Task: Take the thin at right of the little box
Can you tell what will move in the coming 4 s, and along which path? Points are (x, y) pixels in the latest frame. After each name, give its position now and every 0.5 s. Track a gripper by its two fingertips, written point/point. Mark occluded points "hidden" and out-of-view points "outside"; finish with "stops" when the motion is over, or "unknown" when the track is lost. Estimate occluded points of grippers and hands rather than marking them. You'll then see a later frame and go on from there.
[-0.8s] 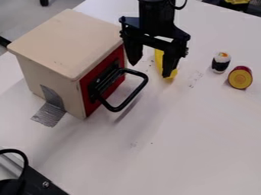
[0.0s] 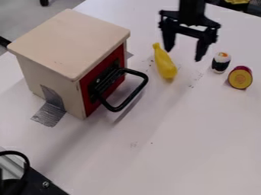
toy sushi roll: (221, 63) (222, 58) (223, 53) (224, 47) (201, 81) (171, 125) (164, 139) (161, 145) (159, 151)
black robot gripper: (168, 52)/(197, 61) (182, 51)/(208, 60) (196, 51)/(218, 58) (210, 50)/(228, 56) (190, 84)/(207, 92) (160, 127)/(178, 136) (146, 128)/(169, 141) (136, 119)/(166, 137) (125, 111)/(162, 132)

